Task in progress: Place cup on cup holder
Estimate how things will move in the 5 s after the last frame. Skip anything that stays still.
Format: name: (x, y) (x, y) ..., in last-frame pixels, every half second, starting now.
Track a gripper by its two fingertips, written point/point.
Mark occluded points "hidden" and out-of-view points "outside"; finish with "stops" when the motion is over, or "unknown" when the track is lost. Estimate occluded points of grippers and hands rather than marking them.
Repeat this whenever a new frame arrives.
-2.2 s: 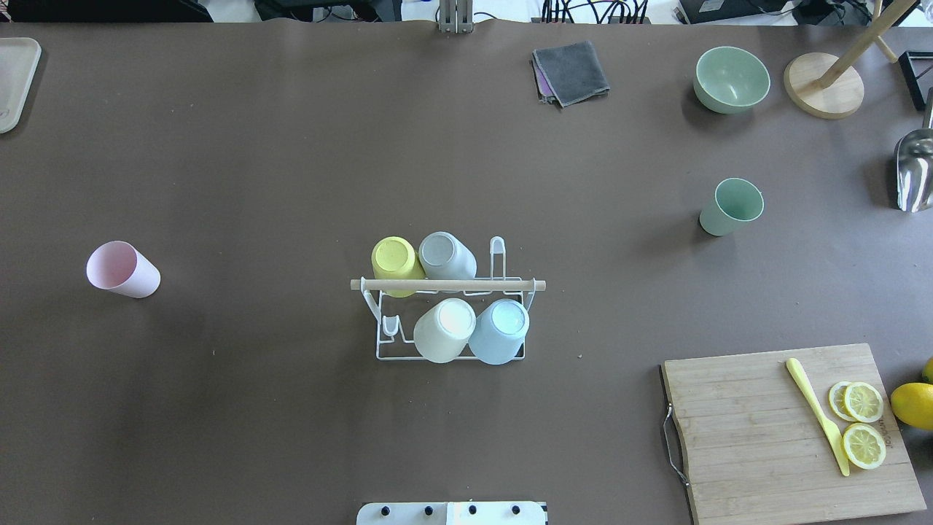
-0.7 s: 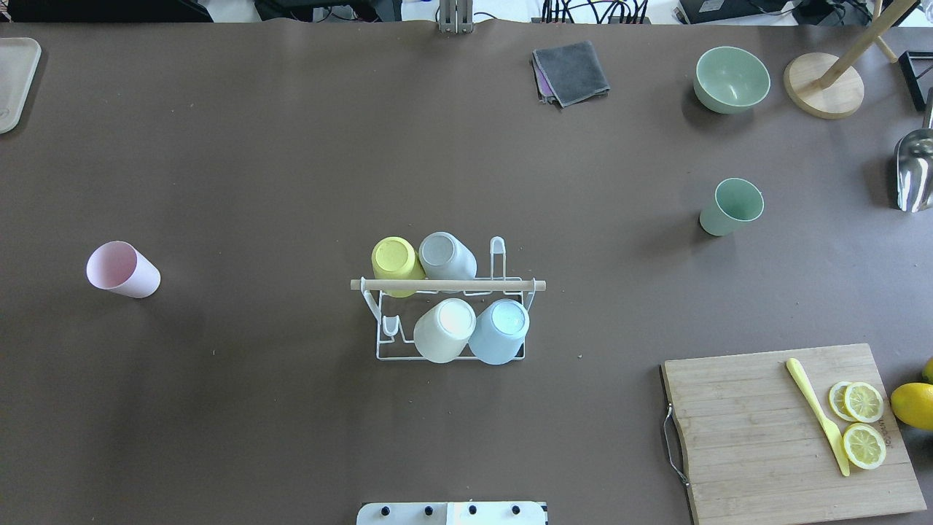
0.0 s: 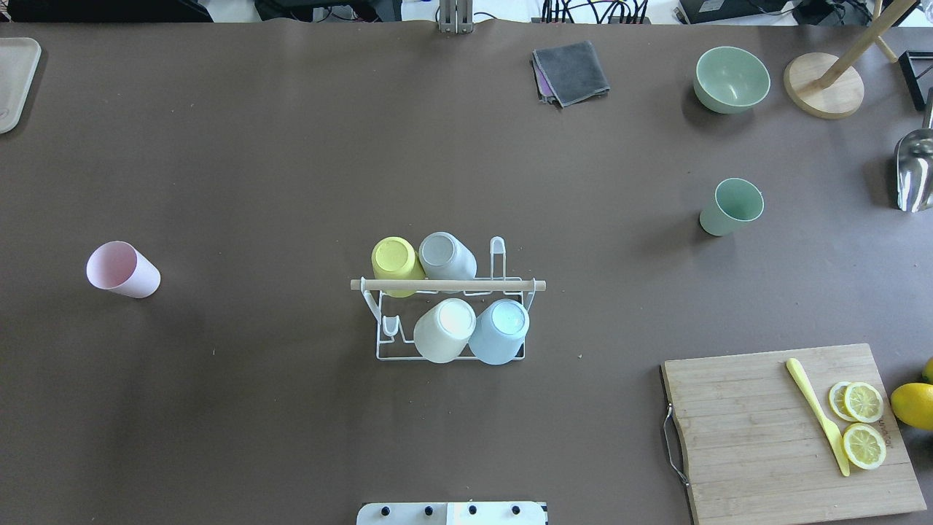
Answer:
robot's left gripper: outside outside outside outside outside outside outside/(9, 135) (0, 143)/(53, 164) (38, 164)/(94, 177) (85, 193)/(140, 205) (88, 205)/(142, 216)
robot's right gripper: outside outside (907, 199)/outside (817, 174)/(874, 157) (751, 186)/(799, 155) (713, 180)/(753, 141) (698, 195)/(721, 147) (696, 218)/(699, 167) (695, 225)/(690, 177) (699, 231)/(692, 184) (706, 236)/(698, 189)

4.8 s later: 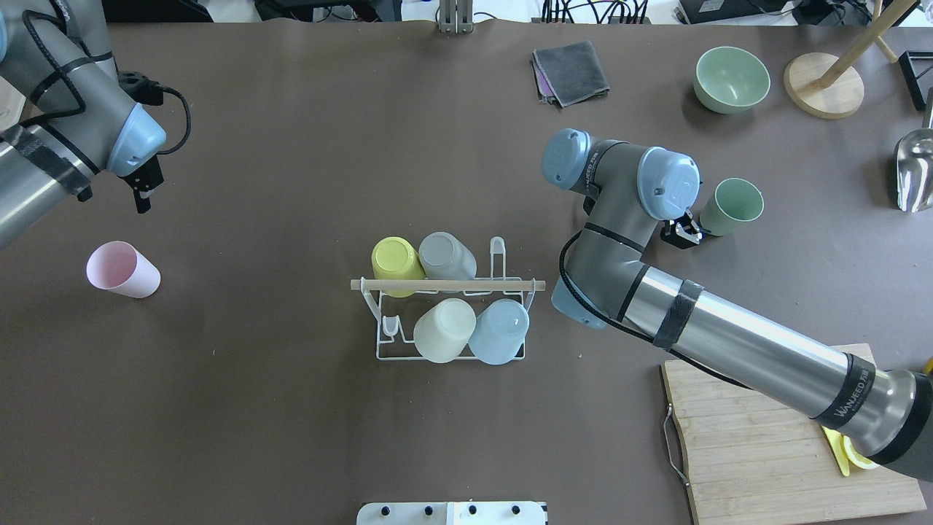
green cup: (732, 206) (732, 206) (732, 206) (738, 206) (743, 207) (747, 208) (759, 209) hidden hidden hidden (769, 185)
robot's left gripper: (88, 199)/(142, 211) (94, 214)/(148, 222) (111, 235)/(163, 242) (119, 251)/(169, 259) (115, 257)/(163, 267) (118, 262)/(166, 273) (119, 265)/(167, 276) (119, 268)/(167, 280) (114, 270)/(162, 282) (118, 275)/(158, 286) (113, 276)/(148, 287)
robot's right gripper: (704, 234)/(696, 187) (713, 238)/(703, 191) (723, 239)/(712, 193) (733, 237)/(721, 191) (741, 232)/(731, 185) (757, 235)/(746, 188) (762, 234)/(753, 194) (769, 217)/(761, 183) (781, 206)/(775, 170) (780, 210)/(780, 174) (761, 207)/(764, 174)

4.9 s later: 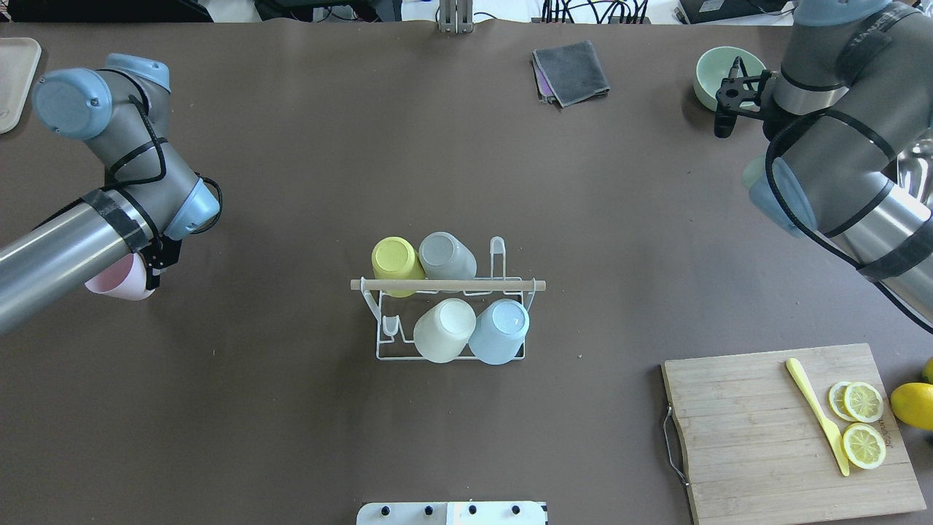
pink cup: (120, 271) (102, 257) (93, 246) (72, 229) (72, 191) (117, 130) (172, 95) (187, 129) (241, 171) (288, 189) (331, 241)
green cup: (773, 185) (751, 187) (736, 180) (691, 166) (646, 155) (597, 136) (552, 138) (521, 173) (504, 208) (497, 223) (495, 229)
robot's left gripper: (116, 277)/(151, 287) (93, 259)/(130, 272) (73, 255)/(109, 271) (59, 239)/(97, 257) (66, 181)/(101, 208) (119, 107)/(152, 137) (179, 66)/(210, 96) (193, 104)/(216, 133) (245, 139)/(264, 173) (299, 159)/(321, 196) (337, 194)/(364, 231)
robot's right gripper: (767, 206)/(770, 173) (740, 209)/(741, 176) (719, 206)/(715, 171) (678, 191)/(677, 153) (632, 178)/(635, 138) (574, 158)/(585, 116) (531, 152)/(545, 110) (502, 193)/(515, 151) (486, 229)/(498, 187) (480, 244)/(491, 202) (476, 249)/(488, 208)

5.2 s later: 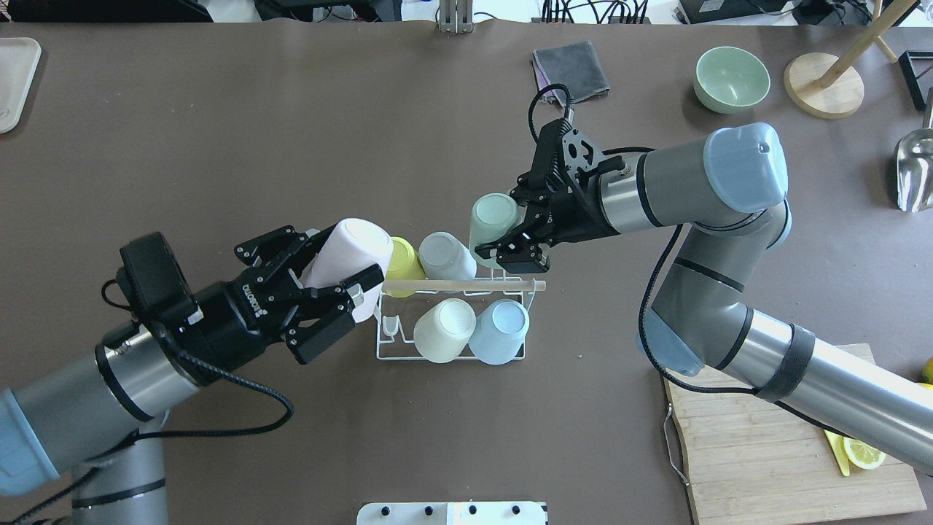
pink cup: (347, 265) (358, 333) (360, 333) (368, 319) (383, 307) (392, 300) (393, 302) (393, 312) (392, 331) stops
green cup: (494, 230) (494, 230) (493, 227) (493, 231) (496, 242) (498, 255) stops
robot's left gripper: (349, 230)/(379, 269) (358, 301)/(390, 341) (352, 299)/(386, 335) (366, 285)/(401, 319) (384, 277)/(421, 310) (388, 269)/(424, 301) (388, 272)/(424, 304) (388, 275)/(424, 306) (386, 276)/(422, 309) (375, 272)/(424, 318) (372, 231)/(423, 282)
robot's right gripper: (476, 250)/(487, 209) (475, 249)/(487, 208) (474, 246)/(487, 205) (474, 245)/(488, 205) (475, 244)/(489, 205) (477, 251)/(496, 198) (476, 251)/(496, 198) (478, 246)/(498, 193) (484, 227)/(507, 176) (516, 201)/(547, 151) (628, 135)/(668, 100)

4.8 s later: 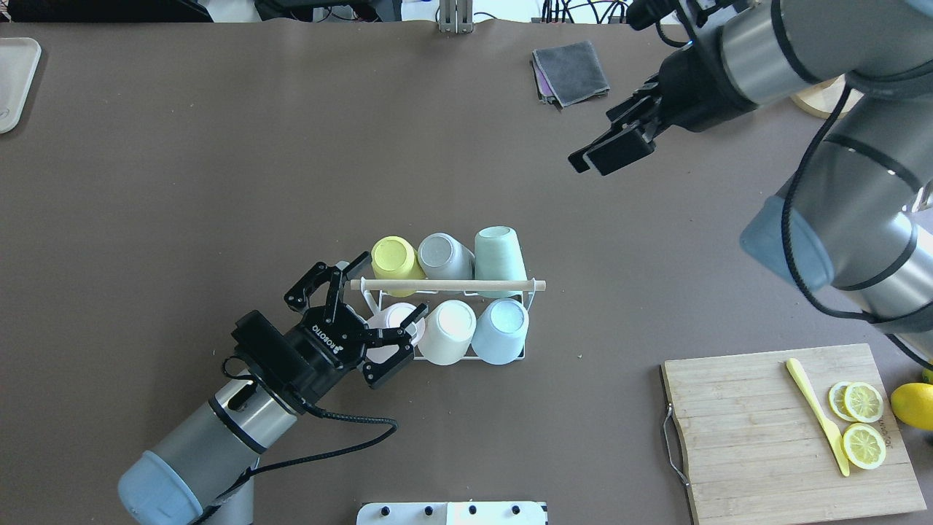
robot's left gripper: (372, 257)/(423, 305) (371, 192)/(423, 249) (334, 127)/(380, 177) (269, 110)/(316, 149) (250, 143)/(295, 179) (205, 183)/(248, 213) (111, 184)/(161, 209) outside/(54, 206) outside outside outside
robot's right gripper: (571, 164)/(606, 122) (708, 116)/(755, 88) (885, 120)/outside outside outside outside outside outside stops

